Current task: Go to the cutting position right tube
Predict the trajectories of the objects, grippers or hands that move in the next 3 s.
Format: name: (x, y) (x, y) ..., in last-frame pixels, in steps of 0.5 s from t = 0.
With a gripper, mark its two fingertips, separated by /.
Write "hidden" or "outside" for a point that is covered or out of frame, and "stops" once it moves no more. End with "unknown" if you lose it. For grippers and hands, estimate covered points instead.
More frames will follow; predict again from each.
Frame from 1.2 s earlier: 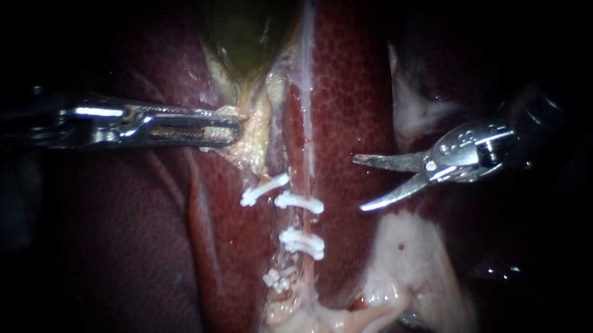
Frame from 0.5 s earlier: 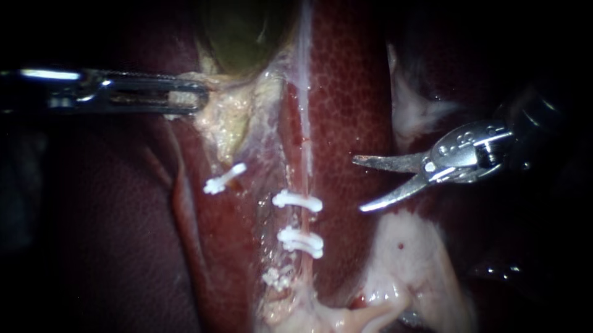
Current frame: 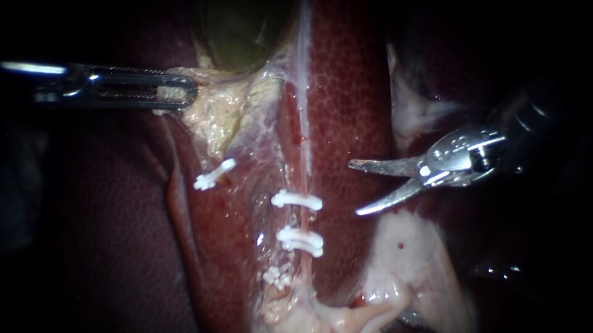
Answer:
thin tube with white clips: (304, 217) (304, 217) (304, 217) (304, 217) (300, 219) (295, 221) (293, 222)
right gripper: (348, 164)/(357, 213) (329, 193)/(327, 234) (313, 205)/(306, 245) (304, 212)/(296, 247) (287, 213)/(285, 248) (270, 214)/(273, 249) (259, 215)/(267, 250)

